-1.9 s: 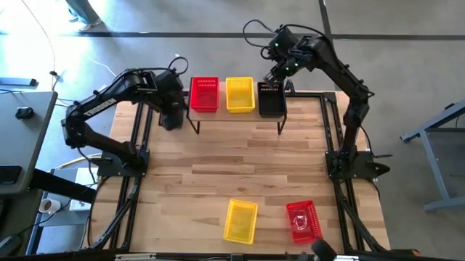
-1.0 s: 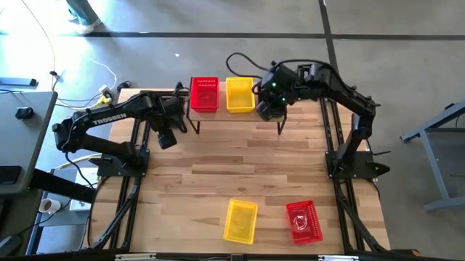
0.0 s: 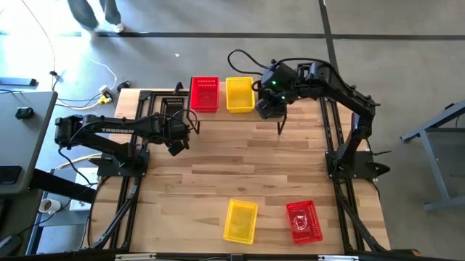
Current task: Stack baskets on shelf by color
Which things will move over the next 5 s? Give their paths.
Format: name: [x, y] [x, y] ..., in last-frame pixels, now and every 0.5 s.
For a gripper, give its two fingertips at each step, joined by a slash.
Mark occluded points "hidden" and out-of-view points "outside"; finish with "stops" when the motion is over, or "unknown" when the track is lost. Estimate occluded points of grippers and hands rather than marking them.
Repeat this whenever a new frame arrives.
robot's left gripper: [167, 130]/[171, 136] [170, 134]/[174, 141] [165, 119]/[170, 125] [161, 110]/[168, 115] [169, 107]/[176, 109] [177, 104]/[184, 106] [182, 101]/[189, 103] [188, 103]/[196, 104] [186, 100]/[193, 102] [166, 111]/[172, 117] [175, 129]/[176, 137]
robot's right gripper: [264, 102]/[268, 98] [264, 101]/[268, 98] [264, 101]/[268, 98] [265, 101]/[268, 97] [266, 96]/[269, 92] [269, 91]/[272, 86] stops

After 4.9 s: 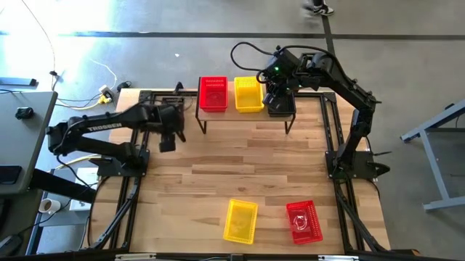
black plastic basket: [171, 112] [171, 112] [171, 112] [169, 112] [166, 109] [161, 101] [174, 108] [186, 120] [187, 124] [189, 123] [190, 120]
robot's left gripper: [173, 126]/[174, 134] [171, 130]/[172, 138] [172, 122]/[173, 130] [171, 125]/[171, 131] [167, 127]/[167, 127] [159, 117]/[159, 117] [169, 128]/[169, 128] [182, 139]/[182, 139] [179, 143]/[179, 143] [182, 140]/[182, 140] [183, 138]/[183, 138]
robot's right gripper: [269, 90]/[272, 86] [269, 91]/[272, 86] [269, 91]/[272, 86] [269, 91]/[272, 86] [269, 90]/[272, 86] [266, 95]/[270, 92] [257, 108]/[261, 105] [238, 117]/[242, 114] [215, 121]/[219, 118] [204, 128]/[208, 126] [202, 127]/[207, 126]

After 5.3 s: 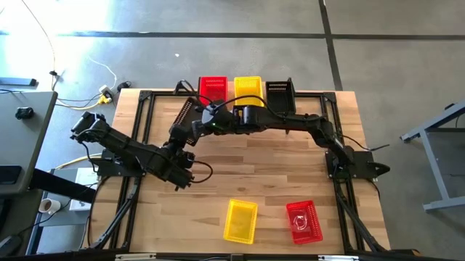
black plastic basket: [190, 120] [191, 119] [192, 118] [198, 119] [209, 113] [228, 95] [244, 86] [258, 88] [271, 89] [280, 90] [281, 91]
robot's left gripper: [183, 137]/[183, 137] [184, 134]/[183, 135] [183, 135]/[181, 142] [180, 137]/[179, 147] [183, 136]/[182, 146] [186, 128]/[185, 139] [184, 117]/[184, 127] [185, 109]/[186, 119] [184, 103]/[185, 114] stops
robot's right gripper: [202, 125]/[206, 124] [203, 119]/[203, 119] [205, 114]/[205, 114] [214, 117]/[214, 117] [217, 111]/[217, 111] [233, 94]/[233, 94] [267, 72]/[267, 72] [292, 66]/[292, 66] [290, 80]/[290, 80] [291, 89]/[291, 89] [292, 88]/[292, 88]

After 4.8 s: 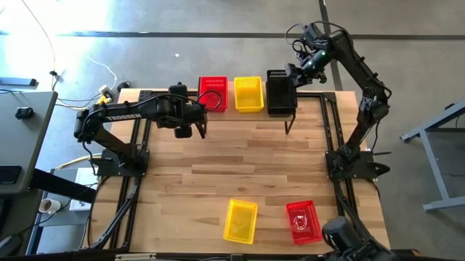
red plastic basket: [304, 222] [304, 222] [304, 222] [304, 222] [304, 222] [304, 222] [304, 222] [304, 222] [305, 222] [300, 221] [283, 197]
robot's left gripper: [185, 102]/[186, 113] [185, 102]/[186, 113] [185, 102]/[186, 113] [185, 102]/[187, 113] [185, 109]/[187, 120] [187, 116]/[188, 127] [187, 118]/[188, 129] [187, 124]/[189, 134] [186, 125]/[189, 135] [187, 127]/[190, 137] [188, 131]/[190, 141]
robot's right gripper: [292, 88]/[292, 88] [293, 88]/[293, 88] [290, 89]/[293, 89] [290, 85]/[293, 85] [280, 111]/[283, 109] [282, 154]/[285, 151] [296, 188]/[297, 183] [300, 201]/[299, 197] [301, 204]/[300, 199] [301, 203]/[301, 202] [298, 200]/[298, 200]

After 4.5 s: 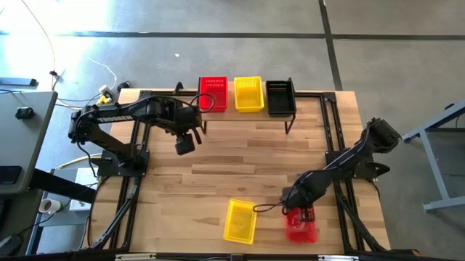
red plastic basket: [300, 221] [283, 197] [267, 173] [252, 155] [242, 155] [236, 157] [235, 159] [233, 158] [230, 150] [228, 132] [222, 99]
robot's left gripper: [187, 127]/[190, 137] [188, 131]/[190, 141] [195, 138]/[193, 149] [206, 147]/[202, 158] [215, 155]/[209, 165] [220, 158]/[214, 167] [220, 160]/[216, 166] [217, 167]/[217, 167] [214, 163]/[214, 163] [213, 150]/[213, 150] [211, 111]/[211, 111]
robot's right gripper: [301, 203]/[301, 202] [298, 200]/[298, 200] [281, 175]/[281, 175] [270, 148]/[270, 148] [258, 152]/[258, 152] [252, 153]/[252, 153] [252, 156]/[252, 156] [251, 153]/[251, 153] [249, 143]/[255, 141] [257, 124]/[262, 122] [262, 113]/[267, 109]

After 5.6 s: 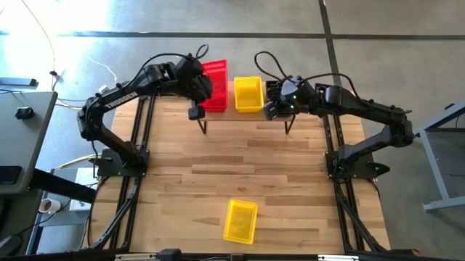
red plastic basket: [213, 81] [212, 86] [213, 89] [213, 91] stops
robot's left gripper: [210, 98]/[210, 98] [209, 102]/[209, 102] [209, 103]/[209, 103] [209, 106]/[209, 106] [209, 103]/[209, 108] [208, 96]/[208, 104] [198, 121]/[197, 129] [191, 139]/[190, 148] stops
robot's right gripper: [266, 100]/[272, 97] [268, 97]/[273, 93] [267, 97]/[273, 93] [268, 97]/[273, 93] [267, 98]/[272, 94] [260, 115]/[264, 111] [244, 151]/[245, 145] [235, 197]/[235, 189] [237, 227]/[238, 217] [243, 245]/[243, 234] [241, 247]/[242, 236]

